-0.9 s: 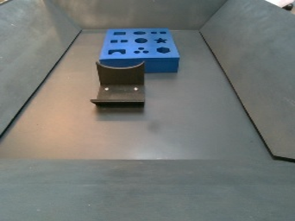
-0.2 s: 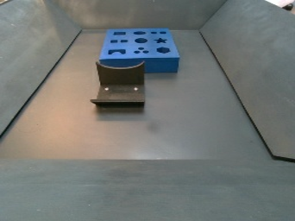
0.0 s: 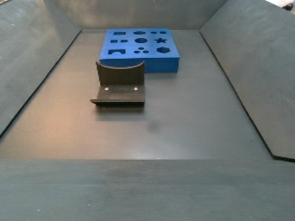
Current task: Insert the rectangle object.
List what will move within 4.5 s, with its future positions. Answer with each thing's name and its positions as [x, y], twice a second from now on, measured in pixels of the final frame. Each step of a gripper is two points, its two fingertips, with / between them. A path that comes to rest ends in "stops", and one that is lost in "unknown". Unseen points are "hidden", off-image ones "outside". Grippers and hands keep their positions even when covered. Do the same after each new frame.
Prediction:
light blue rectangular peg: hidden hidden hidden [138, 0] [132, 3] [126, 10] [122, 16] [121, 21] [120, 27] [119, 30]
robot gripper: outside outside outside outside [121, 0]/[137, 0] [118, 6]/[133, 6] [114, 13]/[129, 13] [113, 18]/[128, 18] [112, 24]/[127, 24] [112, 28]/[126, 28]

